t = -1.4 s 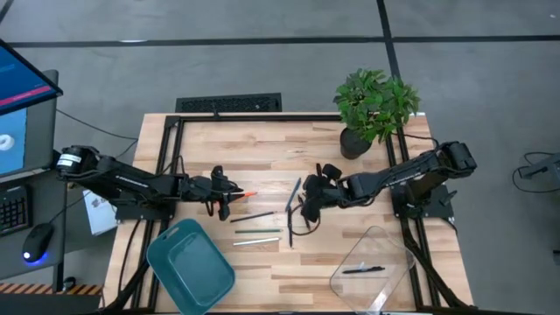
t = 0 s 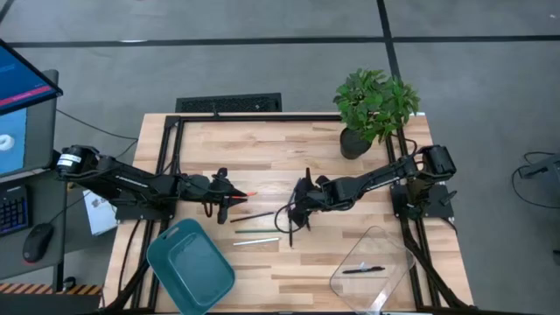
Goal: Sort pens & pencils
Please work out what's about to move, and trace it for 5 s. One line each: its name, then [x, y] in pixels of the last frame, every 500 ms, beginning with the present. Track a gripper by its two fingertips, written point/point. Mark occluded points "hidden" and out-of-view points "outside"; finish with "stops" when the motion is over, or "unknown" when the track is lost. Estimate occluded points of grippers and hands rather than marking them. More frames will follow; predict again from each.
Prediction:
robot's right gripper: [297, 204]/[302, 197] [296, 205]/[303, 200] [298, 211]/[304, 206] [300, 210]/[307, 205] [300, 210]/[307, 205] [300, 213]/[307, 208] stops

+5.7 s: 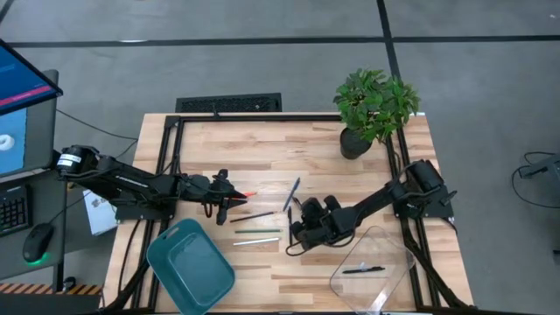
black pen: [305, 211] [303, 207] [303, 210] [313, 223] [339, 235] [367, 267] [381, 262] [379, 264] [375, 270] [366, 278] [367, 280]
robot's right gripper: [302, 210]/[304, 208] [299, 207]/[301, 205] [300, 207]/[301, 205] [312, 225]/[313, 222] [339, 236]/[339, 234] [367, 267]/[367, 264] [380, 263]/[380, 260] [380, 267]/[380, 265] [378, 270]/[379, 264] [363, 250]/[365, 242] [335, 214]/[338, 207]

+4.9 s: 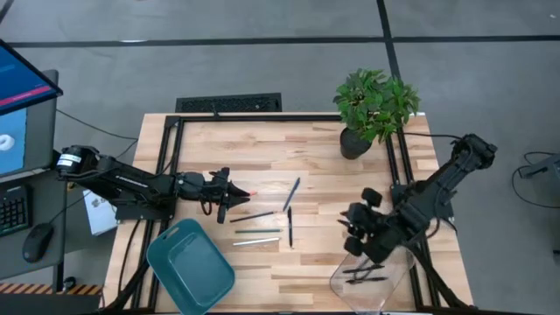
robot's right gripper: [338, 219]/[341, 213] [315, 200]/[318, 194] [293, 204]/[296, 198] [283, 224]/[283, 217] [289, 224]/[287, 218] [291, 206]/[290, 200] [281, 205]/[279, 199] [279, 187]/[280, 183] [282, 188]/[286, 185] [294, 185]/[298, 183] [287, 199]/[290, 195]

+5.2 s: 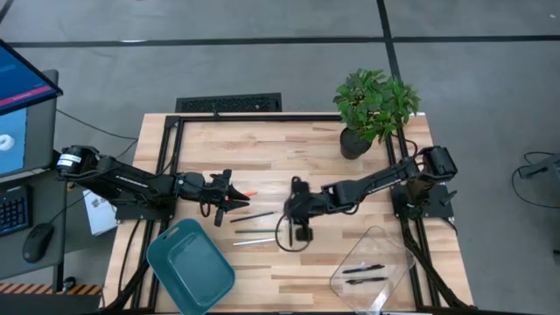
robot's right gripper: [285, 219]/[284, 213] [297, 204]/[295, 199] [296, 188]/[294, 183] [302, 186]/[301, 181] [299, 189]/[297, 184] [295, 187]/[292, 182] [294, 186]/[290, 182] [292, 192]/[289, 188] [292, 195]/[289, 191] stops

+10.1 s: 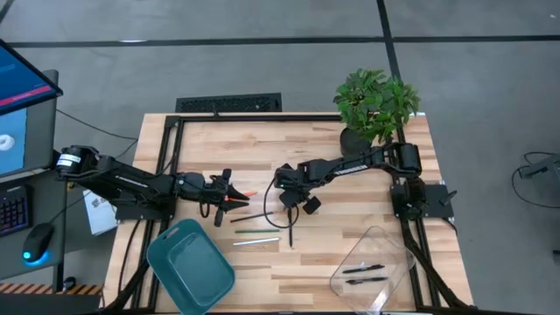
robot's right gripper: [293, 196]/[289, 192] [293, 198]/[290, 194] [292, 199]/[289, 195] [289, 201]/[286, 196] [287, 202]/[286, 199] [285, 201]/[285, 200] [286, 202]/[285, 199] [281, 201]/[280, 199] stops

